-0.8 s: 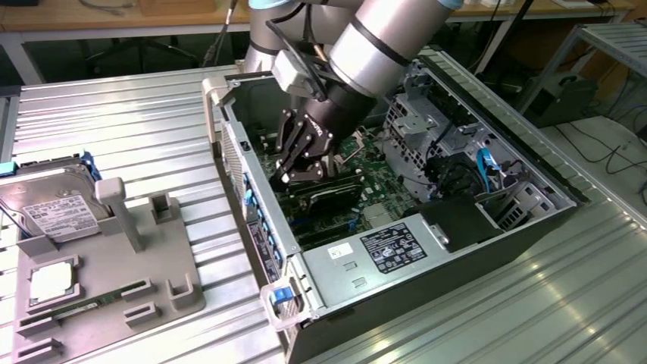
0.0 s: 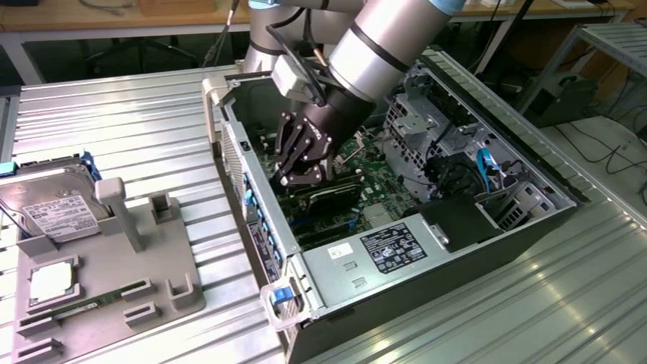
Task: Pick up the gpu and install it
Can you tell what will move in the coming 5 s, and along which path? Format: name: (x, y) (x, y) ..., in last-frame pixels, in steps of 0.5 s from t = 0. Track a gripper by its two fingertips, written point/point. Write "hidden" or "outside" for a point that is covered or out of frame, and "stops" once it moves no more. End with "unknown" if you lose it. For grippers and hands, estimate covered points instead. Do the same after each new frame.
gripper: (274, 191)/(274, 191) (274, 194)/(274, 195) (281, 192)/(281, 193) (284, 189)/(284, 190) (290, 190)/(290, 190) (295, 190)/(295, 190) (298, 190)/(299, 190) (301, 190)/(301, 190) (303, 190)/(303, 190) (305, 190)/(305, 190) (309, 189)/(309, 190)

